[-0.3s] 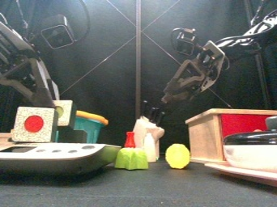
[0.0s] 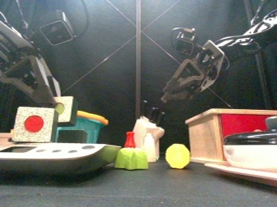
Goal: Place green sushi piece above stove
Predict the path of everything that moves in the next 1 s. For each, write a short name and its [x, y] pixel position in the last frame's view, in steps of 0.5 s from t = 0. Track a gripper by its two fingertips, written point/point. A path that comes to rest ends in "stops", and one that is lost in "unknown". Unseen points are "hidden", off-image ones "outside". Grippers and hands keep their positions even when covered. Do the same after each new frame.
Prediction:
green sushi piece: [63, 111] [95, 116] [92, 141]
left gripper: [55, 106]/[63, 111] [92, 113]/[93, 116] [90, 138]/[91, 140]

